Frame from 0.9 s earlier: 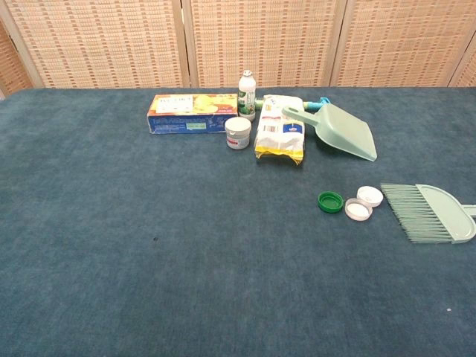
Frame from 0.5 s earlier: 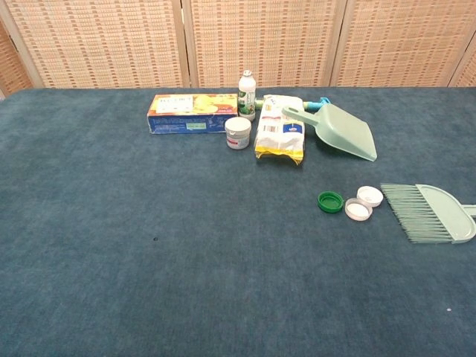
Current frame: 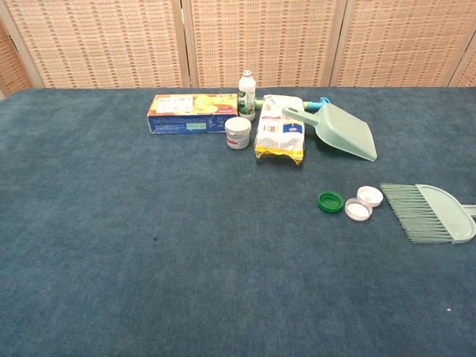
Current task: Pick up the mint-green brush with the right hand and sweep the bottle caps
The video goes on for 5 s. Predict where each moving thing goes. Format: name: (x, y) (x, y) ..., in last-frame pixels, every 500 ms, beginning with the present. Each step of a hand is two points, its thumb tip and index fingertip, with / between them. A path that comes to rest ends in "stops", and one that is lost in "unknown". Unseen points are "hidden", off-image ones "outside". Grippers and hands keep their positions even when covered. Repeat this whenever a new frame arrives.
mint-green brush: (442, 213) (442, 213) (442, 213) (443, 213) (443, 200) (408, 172) (358, 155) (326, 172) (333, 187) (368, 181) (422, 175)
green bottle cap: (330, 202) (330, 202) (330, 202) (330, 202) (330, 202) (330, 202) (330, 202) hidden hidden hidden (367, 173)
right robot hand: outside outside (475, 169)/(469, 202) (475, 176)/(471, 205) (475, 163)/(472, 191) (439, 96)/(440, 148) (358, 51)/(372, 109) (298, 71)/(318, 118) (301, 95)/(320, 140) (336, 94)/(354, 139) (390, 91)/(408, 135)

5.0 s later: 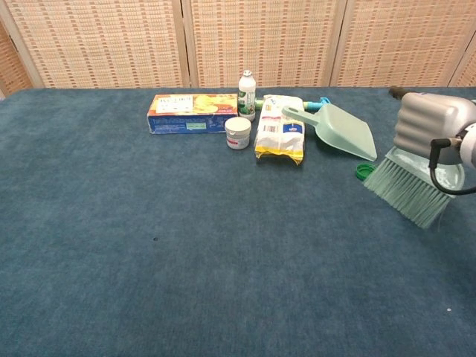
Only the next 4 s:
mint-green brush: (422, 175) (461, 161) (452, 140) (368, 147) (390, 154) (448, 154) (470, 150) (443, 169) (420, 183)
green bottle cap: (367, 173) (368, 172) (368, 172) hidden hidden hidden (435, 152) stops
right robot hand: (390, 91)/(408, 135) (443, 77)/(457, 120) (454, 52)/(463, 97) (351, 62)/(364, 106) (364, 75)/(379, 119) (425, 73)/(439, 117) outside outside (458, 105)/(448, 166)

